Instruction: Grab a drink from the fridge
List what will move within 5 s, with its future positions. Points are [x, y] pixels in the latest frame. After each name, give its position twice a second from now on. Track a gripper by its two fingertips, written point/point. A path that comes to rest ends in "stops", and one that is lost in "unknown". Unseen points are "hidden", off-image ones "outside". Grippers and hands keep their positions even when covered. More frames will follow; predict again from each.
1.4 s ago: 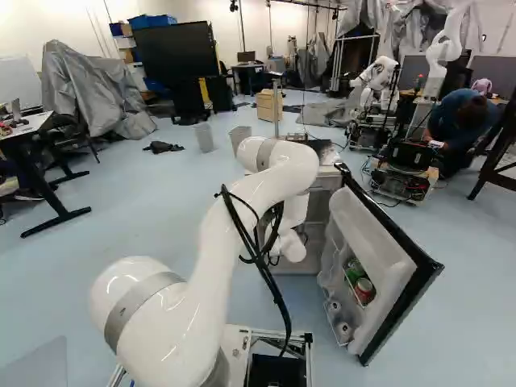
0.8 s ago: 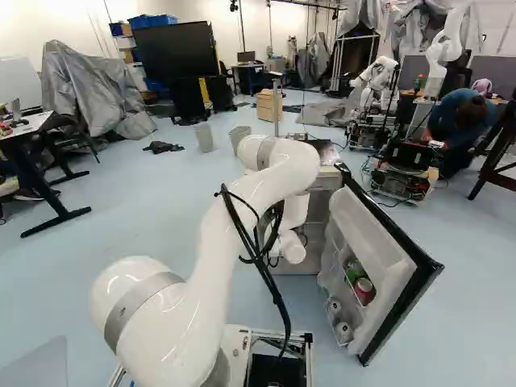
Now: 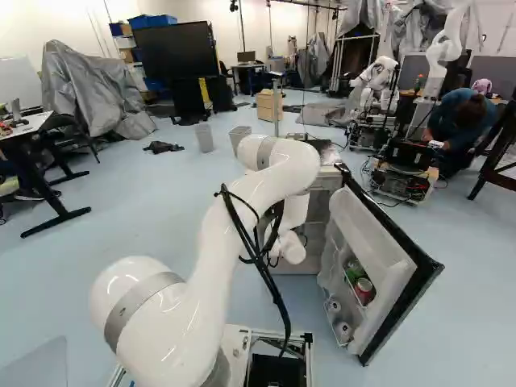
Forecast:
orange drink can: hidden hidden hidden hidden hidden hidden [291, 216] [291, 216] [290, 215] [287, 211] [278, 204]
black robot gripper: [283, 225]/[295, 225] [283, 224]/[295, 224] [282, 222]/[294, 222] [281, 219]/[294, 219] [281, 217]/[295, 217] [282, 215]/[296, 217] [283, 214]/[297, 217] [284, 214]/[298, 218] [283, 213]/[297, 216] [279, 209]/[294, 212] [270, 202]/[285, 206]

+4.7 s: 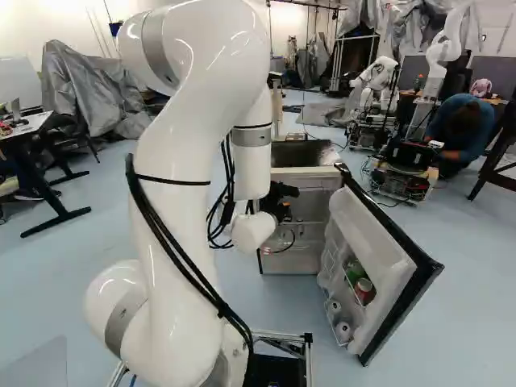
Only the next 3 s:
orange drink can: [285, 209] [273, 201] [262, 193] [249, 188] [240, 186] [238, 186] [235, 186]
black robot gripper: [277, 207]/[292, 210] [266, 199]/[281, 202] [254, 192]/[270, 195] [240, 187]/[257, 190] [231, 185]/[249, 188] [229, 185]/[246, 188] [227, 185]/[244, 188]

